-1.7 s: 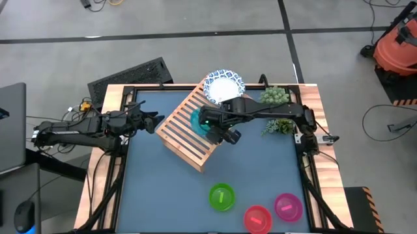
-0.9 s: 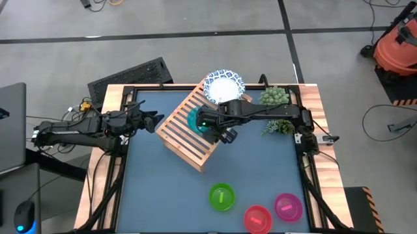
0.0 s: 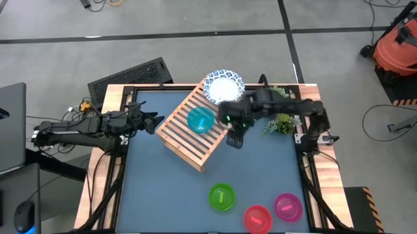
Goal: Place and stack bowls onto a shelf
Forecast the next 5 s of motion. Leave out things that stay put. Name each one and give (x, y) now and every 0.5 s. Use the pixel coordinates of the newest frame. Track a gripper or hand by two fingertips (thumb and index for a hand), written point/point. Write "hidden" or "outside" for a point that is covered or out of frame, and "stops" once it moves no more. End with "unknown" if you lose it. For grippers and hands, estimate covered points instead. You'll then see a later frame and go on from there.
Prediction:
magenta bowl: (288, 207) (288, 207) (288, 207) (288, 207) (288, 207) (288, 207) (289, 206) (289, 198) (268, 178) (252, 152) (235, 124)
robot's right gripper: (230, 137)/(233, 126) (267, 173)/(277, 168) (271, 201)/(283, 201) (269, 206)/(281, 206) (272, 202)/(284, 202) (271, 200)/(281, 200) (276, 201)/(280, 201) (277, 200)/(277, 200) (256, 182)/(256, 182) (245, 159)/(245, 159) (241, 127)/(241, 127)

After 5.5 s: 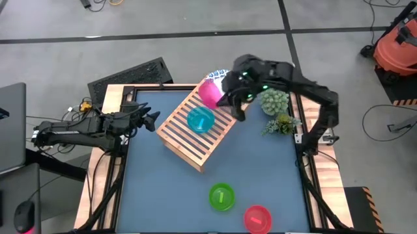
magenta bowl: (212, 94) (208, 105) (203, 111) (201, 112) (200, 115) stops
robot's left gripper: (152, 108)/(160, 112) (150, 106)/(159, 110) (152, 107)/(161, 111) (152, 107)/(160, 110) (142, 99)/(148, 102) (141, 99)/(147, 102) (141, 99)/(147, 102) (142, 101)/(148, 104) (144, 104)/(150, 108) (147, 106)/(152, 112) (147, 108)/(152, 114)
robot's right gripper: (217, 105)/(217, 105) (216, 115)/(216, 115) (215, 121)/(215, 121) (215, 120)/(215, 120) (213, 123)/(213, 123) (213, 122)/(212, 121) (214, 120)/(210, 116) (225, 132)/(225, 125) (235, 173)/(233, 165) (228, 195)/(225, 188) (229, 214)/(224, 207)

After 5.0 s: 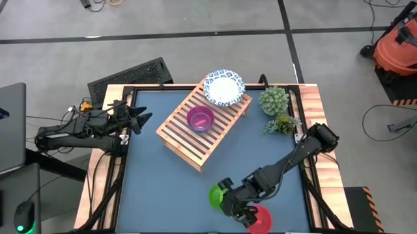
green bowl: (222, 197) (222, 197) (222, 197) (221, 196) (221, 193) (222, 186) (219, 165) (208, 125) (203, 117) stops
robot's right gripper: (229, 214)/(224, 207) (232, 210)/(228, 203) (233, 209)/(229, 203) (233, 206)/(229, 200) (234, 202)/(230, 197) (227, 197)/(227, 197) (232, 194)/(232, 193) (214, 141)/(214, 141) (204, 129)/(204, 129) (206, 127)/(206, 125) (203, 124)/(203, 122)

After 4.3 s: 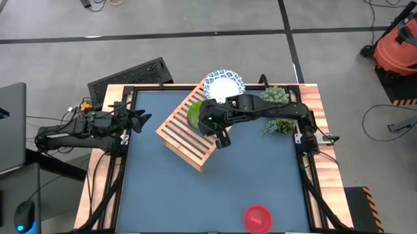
red bowl: (257, 220) (257, 220) (257, 220) (257, 220) (257, 220) (257, 220) (257, 220) (257, 219) (256, 214) (250, 204) (227, 161)
robot's right gripper: (206, 128)/(206, 128) (203, 124)/(203, 122) (205, 126)/(204, 123) (206, 128)/(204, 120) (239, 180)/(238, 171) outside/(260, 233) outside outside/(264, 233) outside/(262, 228) (253, 229)/(253, 229) (231, 186)/(231, 185)

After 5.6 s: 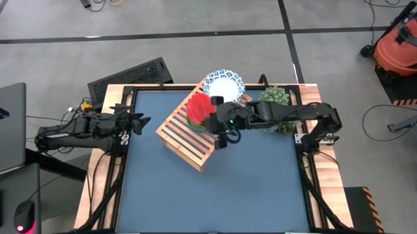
red bowl: (201, 109) (201, 109) (200, 109) (206, 110) (206, 112) (205, 115) (204, 114) (203, 116) stops
robot's left gripper: (144, 115)/(151, 118) (144, 114)/(150, 118) (143, 114)/(150, 117) (142, 113)/(149, 116) (142, 113)/(149, 116) (142, 112)/(149, 115) (142, 112)/(149, 115) (142, 112)/(149, 115) (145, 115)/(151, 119) (148, 116)/(153, 119) (142, 112)/(142, 121)
robot's right gripper: (202, 124)/(202, 123) (203, 130)/(203, 130) (202, 123)/(201, 122) (211, 123)/(211, 122) (209, 126)/(209, 125) (209, 129)/(209, 128) (208, 128)/(208, 127) (209, 128)/(208, 123) (207, 129)/(206, 122) (219, 129)/(219, 122) (246, 127)/(245, 121)

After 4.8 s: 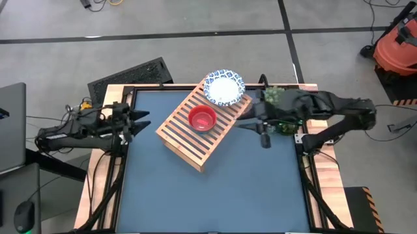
human hand: outside outside outside outside outside outside outside (1, 231)/(3, 222) (3, 230)/(14, 209) (10, 227)/(17, 209) (11, 228)/(16, 211)
robot's left gripper: (150, 113)/(151, 121) (140, 116)/(139, 125) (161, 134)/(159, 143) (165, 140)/(161, 149) stops
robot's right gripper: (236, 125)/(235, 118) (258, 131)/(256, 126) (262, 142)/(260, 137) (279, 125)/(278, 120) (263, 136)/(263, 132) stops

